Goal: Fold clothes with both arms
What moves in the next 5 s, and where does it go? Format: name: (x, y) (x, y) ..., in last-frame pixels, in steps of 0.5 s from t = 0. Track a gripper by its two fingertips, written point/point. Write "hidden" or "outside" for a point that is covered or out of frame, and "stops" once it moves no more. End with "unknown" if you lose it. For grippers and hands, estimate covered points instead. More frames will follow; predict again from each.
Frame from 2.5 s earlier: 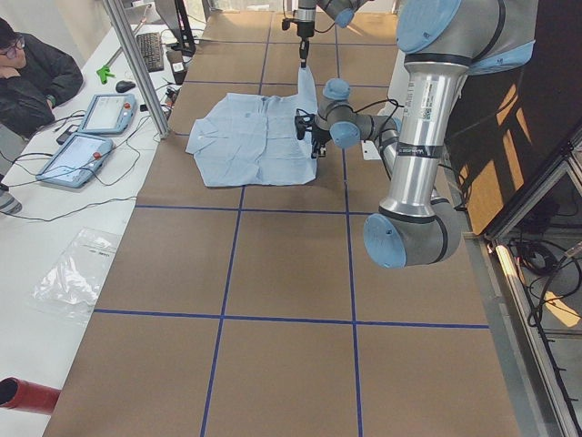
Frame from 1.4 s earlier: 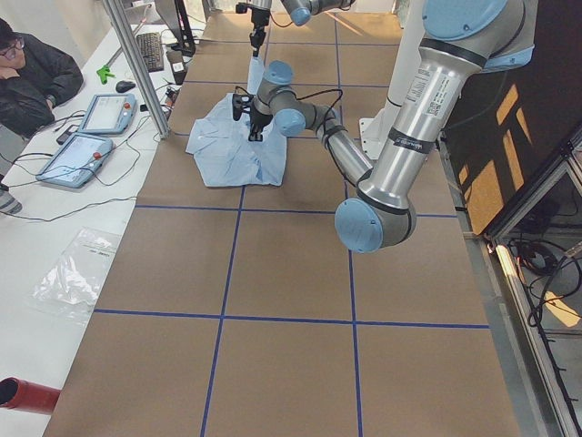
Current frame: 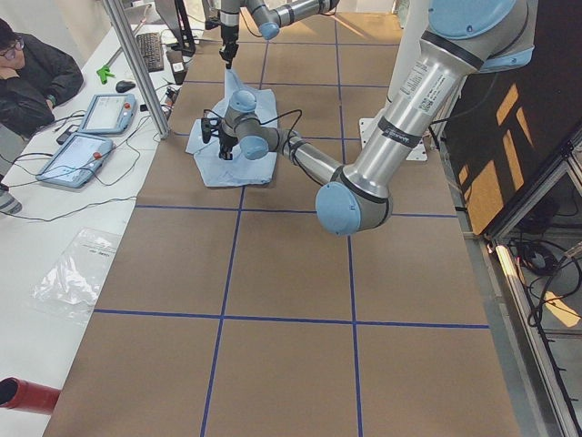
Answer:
light blue shirt: (236, 137) (236, 138) (236, 139) (236, 140) (236, 140) (236, 140) (236, 140) (236, 140) (237, 139) (247, 130) (280, 116)
robot's left gripper: (222, 157)/(222, 157) (219, 160)/(218, 152) (217, 158)/(214, 137) (224, 148)/(220, 127) (226, 145)/(222, 123) (227, 144)/(222, 123) (227, 146)/(223, 125) (227, 147)/(223, 125) (227, 146)/(223, 125) (229, 147)/(225, 126) (233, 147)/(228, 126)
robot's right gripper: (230, 70)/(230, 70) (229, 72)/(229, 71) (231, 72)/(237, 67) (260, 85)/(266, 78) (271, 97)/(275, 89) (272, 98)/(274, 91) (270, 97)/(273, 92) (271, 97)/(272, 93) (270, 91)/(270, 91) (286, 73)/(286, 73) (328, 67)/(328, 67)

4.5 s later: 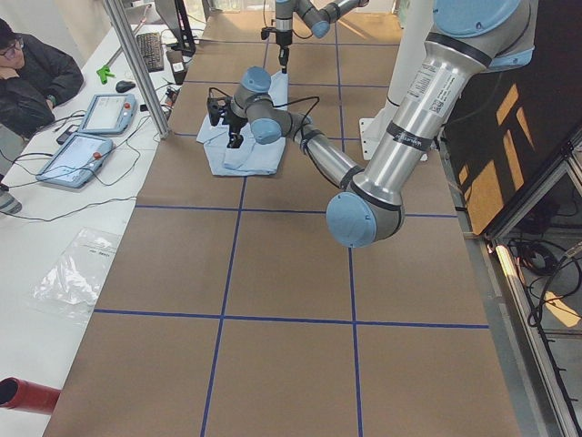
light blue shirt: (247, 130) (280, 116) (305, 106) (318, 106) (318, 106) (318, 106) (318, 106) (318, 106) (317, 107) (307, 113) (297, 119)
robot's left gripper: (229, 147)/(225, 126) (233, 147)/(228, 126) (234, 145)/(230, 123) (250, 143)/(246, 122) (284, 140)/(278, 121) (300, 142)/(294, 126) (299, 144)/(295, 131) (299, 146)/(295, 134) (298, 143)/(296, 138) (290, 135)/(290, 135) (250, 141)/(250, 141)
robot's right gripper: (286, 73)/(286, 73) (328, 67)/(328, 67) (370, 73)/(370, 73) (372, 81)/(369, 77) (332, 72)/(331, 69) (317, 64)/(317, 62) stops

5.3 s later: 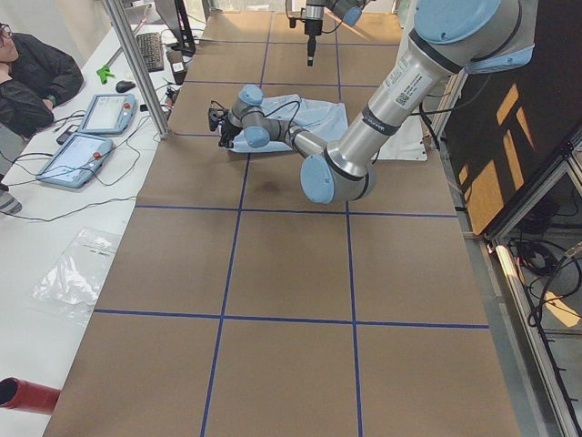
light blue shirt: (291, 123) (283, 125) (276, 128) (270, 130) stops
robot's left gripper: (222, 146)/(222, 146) (199, 148)/(199, 148) (197, 143)/(197, 143) (196, 141)/(196, 141) (195, 146)/(196, 131) (207, 154)/(209, 134) (218, 159)/(220, 138) (220, 160)/(221, 139) stops
robot's right gripper: (310, 67)/(311, 64) (306, 69)/(307, 66) (306, 70)/(307, 67) (307, 71)/(307, 68) (306, 75)/(306, 71) (309, 95)/(306, 89) (317, 117)/(310, 107) (316, 126)/(308, 113) (320, 129)/(311, 117) (319, 130)/(310, 117) (313, 125)/(305, 112)

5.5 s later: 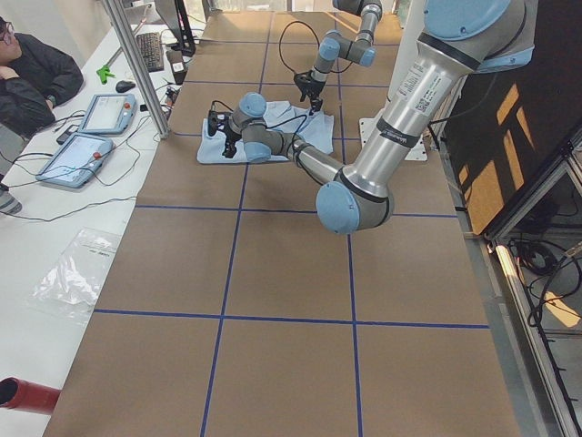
robot's right gripper: (311, 116)/(302, 103) (311, 110)/(303, 97) (312, 111)/(304, 99) (315, 115)/(306, 103) (310, 117)/(301, 106) (300, 127)/(292, 116) (299, 129)/(292, 119) (299, 129)/(295, 124) (301, 129)/(298, 126) (298, 121)/(298, 121) (296, 111)/(296, 111)

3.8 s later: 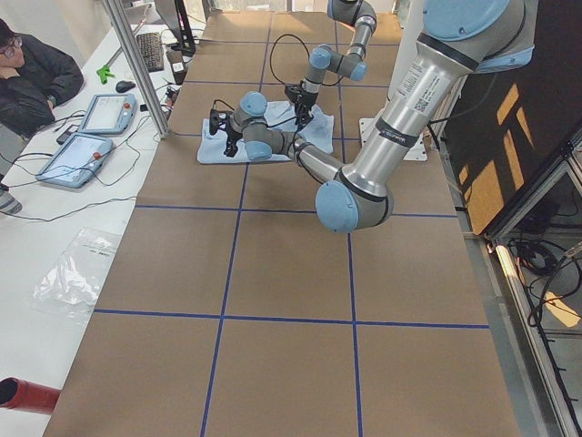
robot's right gripper: (300, 129)/(297, 126) (299, 126)/(299, 126) (297, 114)/(297, 113) (291, 106)/(291, 106) (286, 101)/(285, 98) (276, 102)/(272, 92) (257, 118)/(253, 107) (251, 130)/(249, 122) (255, 134)/(253, 129) (253, 131)/(253, 131) (243, 118)/(243, 118)

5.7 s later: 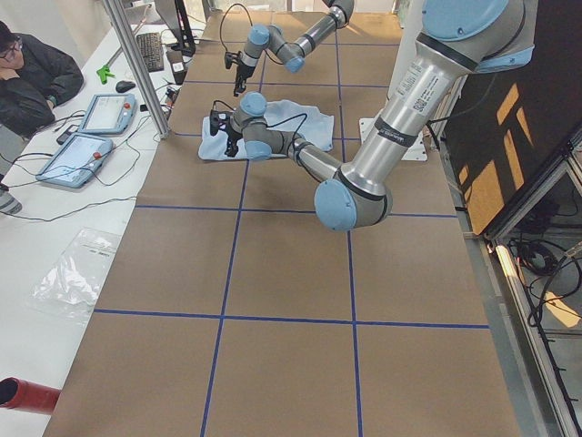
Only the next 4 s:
robot's left gripper: (227, 154)/(227, 133) (228, 151)/(228, 130) (256, 144)/(253, 123) (302, 143)/(296, 125) (322, 149)/(315, 134) (333, 150)/(326, 138) (331, 147)/(329, 142) (328, 150)/(322, 139) (331, 153)/(323, 137)
robot's right gripper: (237, 96)/(236, 95) (237, 101)/(235, 91) (248, 100)/(246, 91) (270, 94)/(270, 85) (284, 89)/(284, 81) stops

